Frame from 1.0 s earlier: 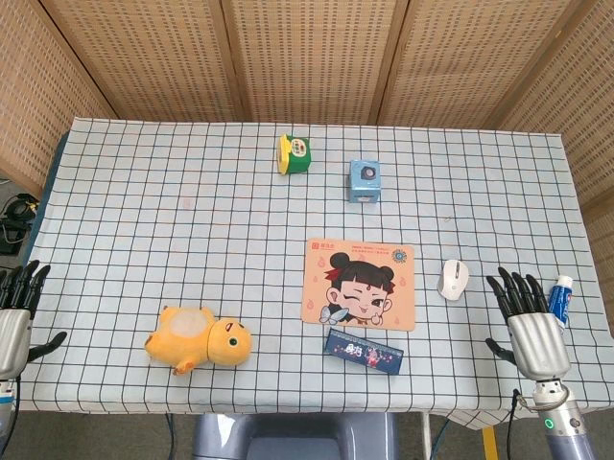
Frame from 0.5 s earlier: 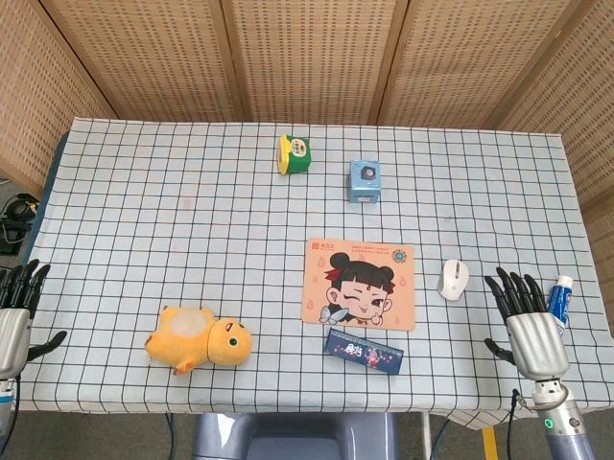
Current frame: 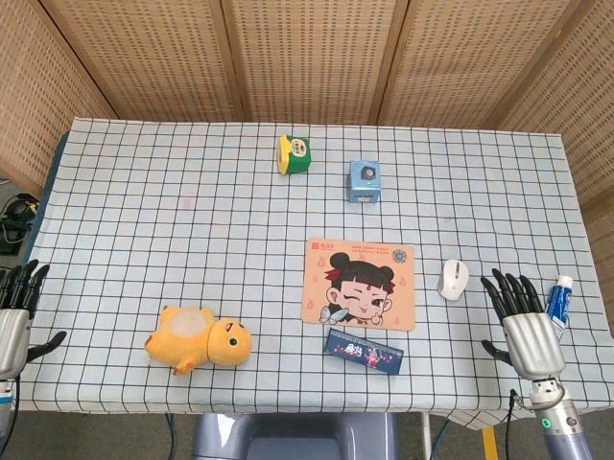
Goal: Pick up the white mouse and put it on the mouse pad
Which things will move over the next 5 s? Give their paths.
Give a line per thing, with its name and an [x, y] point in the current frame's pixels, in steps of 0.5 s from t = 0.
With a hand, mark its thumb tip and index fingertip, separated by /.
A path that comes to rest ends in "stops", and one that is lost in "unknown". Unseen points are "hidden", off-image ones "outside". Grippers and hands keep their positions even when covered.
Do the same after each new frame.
white computer mouse: [453, 279] [453, 279] hidden hidden [453, 279] [455, 280] [461, 285] [465, 288] stops
left robot hand: [64, 333]/[48, 265] [65, 331]/[48, 264] [64, 328]/[46, 261] [67, 328]/[50, 261] [70, 328]/[55, 261] [72, 328]/[56, 262] [74, 329]/[59, 263] [74, 329]/[59, 263] [72, 329]/[57, 263] [77, 330]/[63, 264] [78, 330]/[66, 264]
right robot hand: [483, 341]/[482, 278] [450, 321]/[452, 256] [416, 286]/[421, 229] [413, 268]/[421, 217] [424, 267]/[432, 219] [440, 266]/[448, 219] [452, 266]/[461, 219] [461, 267]/[474, 221] [448, 270]/[450, 211] [464, 293]/[451, 244] [469, 303]/[452, 259]

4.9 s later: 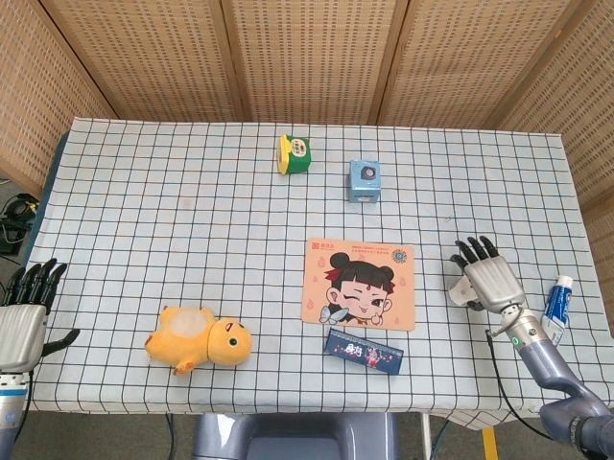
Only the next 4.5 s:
white computer mouse: [465, 288] [465, 288] [465, 288] [462, 285] [436, 275] [375, 275] hidden hidden hidden [359, 282]
left robot hand: [79, 331]/[66, 264] [77, 330]/[64, 264] [78, 330]/[64, 264] [78, 330]/[64, 264] [76, 329]/[61, 263] [73, 327]/[59, 261] [73, 327]/[59, 261] [73, 327]/[59, 261] [72, 327]/[56, 260] [70, 327]/[53, 260]
right robot hand: [468, 303]/[451, 258] [471, 306]/[456, 264] [471, 307]/[459, 271] [465, 302]/[453, 270] [441, 289]/[426, 259] [378, 288]/[362, 257] [344, 307]/[332, 287] [346, 304]/[332, 285] [346, 299]/[327, 279] [371, 288]/[353, 264]

